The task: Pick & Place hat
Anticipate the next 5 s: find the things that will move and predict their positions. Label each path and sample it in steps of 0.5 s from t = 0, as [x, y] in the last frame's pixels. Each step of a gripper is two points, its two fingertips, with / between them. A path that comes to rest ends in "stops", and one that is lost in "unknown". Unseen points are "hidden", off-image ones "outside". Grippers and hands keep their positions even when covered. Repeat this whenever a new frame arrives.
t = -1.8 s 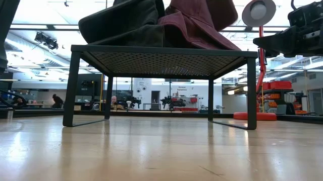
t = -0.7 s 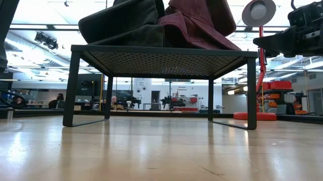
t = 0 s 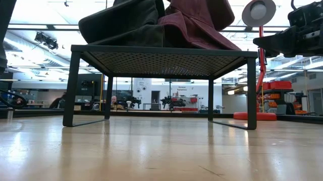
maroon bucket hat: [201, 8] [198, 5] [201, 6] [197, 10] [198, 10] [199, 9] [200, 11] [202, 14] [204, 17] [204, 19] [203, 20]

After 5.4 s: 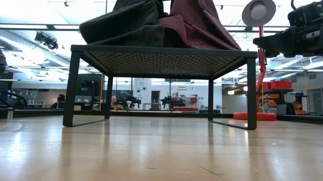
robot's left gripper: outside outside [172, 3]/[170, 3] outside outside outside outside [81, 6]/[81, 6] [73, 17]/[73, 17] [70, 37]/[70, 37] [73, 44]/[73, 44]

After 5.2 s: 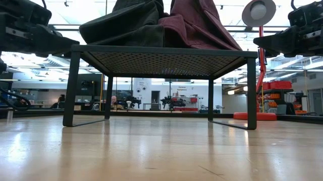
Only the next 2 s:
robot's left gripper: [75, 44]/[75, 44] [75, 38]/[75, 38] [75, 36]/[74, 35] stops

